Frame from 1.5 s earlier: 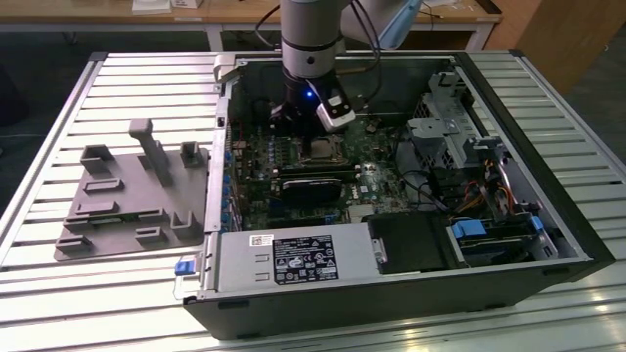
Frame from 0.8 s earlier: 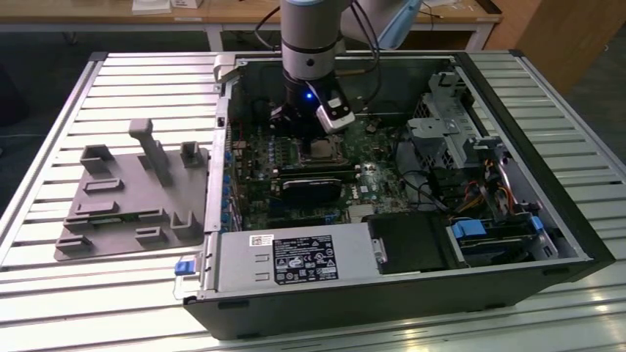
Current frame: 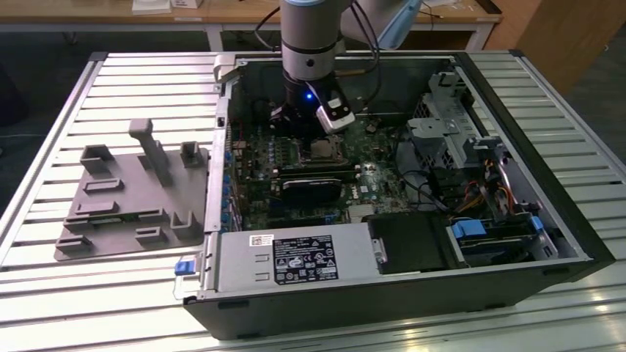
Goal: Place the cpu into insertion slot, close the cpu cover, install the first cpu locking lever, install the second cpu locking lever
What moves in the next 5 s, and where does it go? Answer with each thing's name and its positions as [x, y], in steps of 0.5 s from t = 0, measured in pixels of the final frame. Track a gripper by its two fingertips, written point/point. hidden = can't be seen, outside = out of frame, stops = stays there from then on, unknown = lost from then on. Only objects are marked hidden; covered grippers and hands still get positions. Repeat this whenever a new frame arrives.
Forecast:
gripper: [307, 154]/[307, 154] [307, 154]/[307, 154] [308, 154]/[308, 154] [308, 154]/[308, 154] [308, 154]/[308, 154] [308, 153]/[308, 153] [308, 151]/[308, 151] [308, 151]/[308, 151] [312, 151]/[312, 151] [317, 150]/[316, 150] [321, 150]/[321, 150]

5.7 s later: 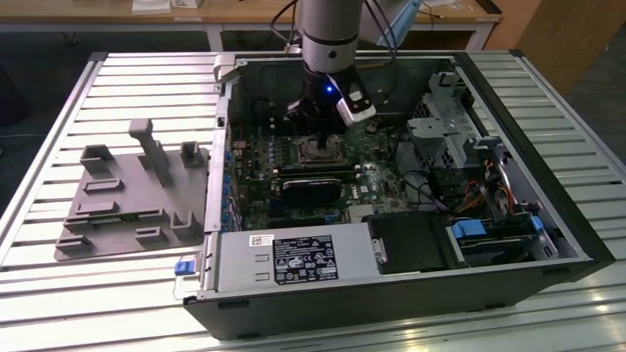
gripper: [322, 149]/[322, 149] [323, 146]/[322, 146] [323, 143]/[323, 143] [323, 142]/[323, 142] [323, 142]/[323, 142] [323, 142]/[323, 142] [323, 142]/[323, 142] [321, 141]/[321, 141] [316, 141]/[316, 141] [311, 141]/[310, 141] [304, 142]/[304, 142]

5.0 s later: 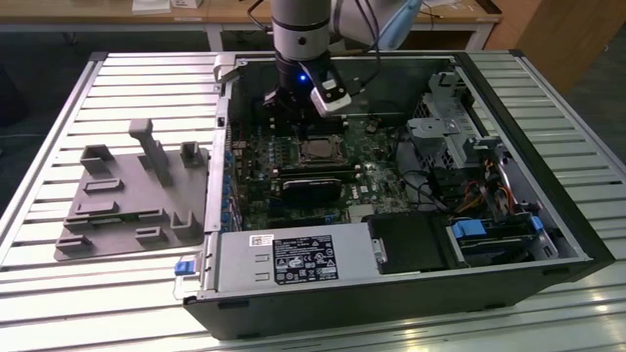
gripper: [304, 142]/[304, 142] [298, 142]/[298, 142] [293, 142]/[293, 142] [289, 143]/[289, 143] [289, 141]/[289, 141] [289, 138]/[289, 138] [289, 135]/[289, 135] [290, 134]/[290, 134] [288, 130]/[288, 130] [286, 125]/[286, 125] [285, 123]/[285, 123]

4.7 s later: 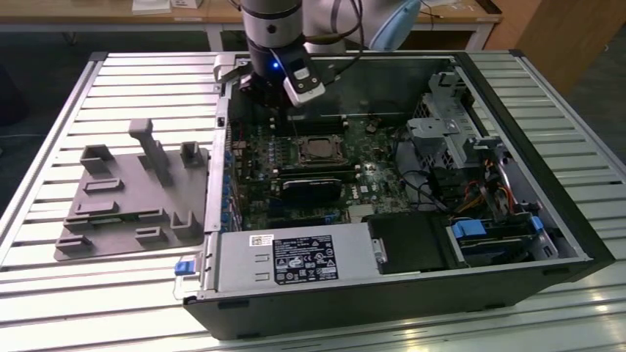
metal cpu locking lever: [294, 126] [294, 126] [294, 126] [294, 126] [295, 126] [296, 125] [298, 124] [302, 125] [306, 127] [310, 128] [314, 129]
gripper: [286, 124]/[286, 124] [285, 123]/[285, 123] [285, 120]/[285, 120] [285, 120]/[285, 120] [288, 120]/[288, 120] [292, 120]/[292, 120] [296, 120]/[296, 120] [300, 120]/[300, 120] [304, 120]/[303, 120] stops

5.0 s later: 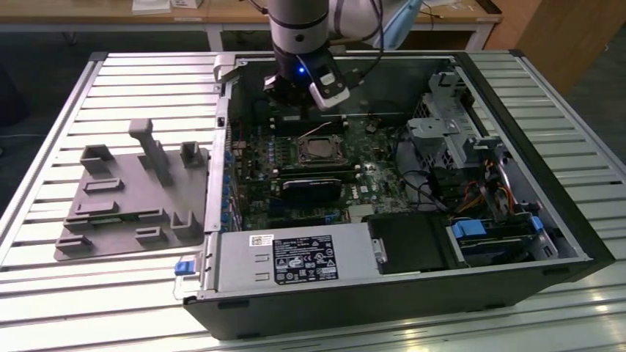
gripper: [306, 121]/[306, 121] [309, 122]/[309, 122] [312, 123]/[312, 123] [313, 125]/[313, 125] [314, 126]/[314, 126] [315, 127]/[315, 127] [316, 127]/[316, 127] [318, 128]/[318, 128] stops

